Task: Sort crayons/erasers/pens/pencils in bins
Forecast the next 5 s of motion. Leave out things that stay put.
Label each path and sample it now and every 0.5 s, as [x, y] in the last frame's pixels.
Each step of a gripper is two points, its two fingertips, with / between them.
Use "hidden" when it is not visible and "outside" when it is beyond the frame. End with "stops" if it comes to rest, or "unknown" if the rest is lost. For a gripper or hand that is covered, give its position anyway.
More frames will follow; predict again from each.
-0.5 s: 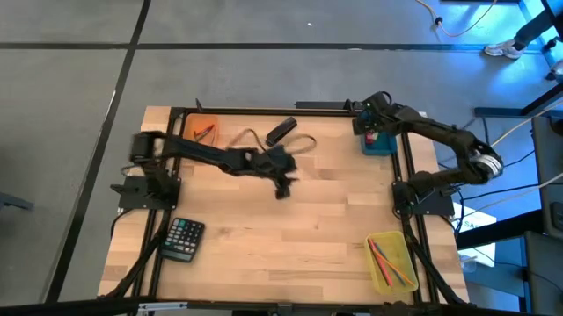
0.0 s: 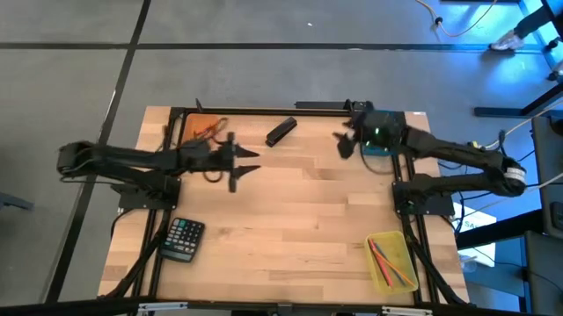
robot's left gripper: [262, 157]/[263, 167] [237, 162]/[237, 172] [227, 164]/[226, 168] [223, 168]/[223, 168] [220, 167]/[220, 167] [220, 169]/[220, 169] [220, 177]/[220, 177] [224, 178]/[224, 178] [226, 182]/[226, 184] stops
robot's right gripper: [336, 131]/[346, 123] [306, 169]/[309, 160] [327, 169]/[327, 169] [348, 175]/[348, 175] [356, 175]/[356, 175] [352, 181]/[352, 181] [350, 182]/[350, 182] [350, 184]/[350, 183] [348, 176]/[348, 175] stops

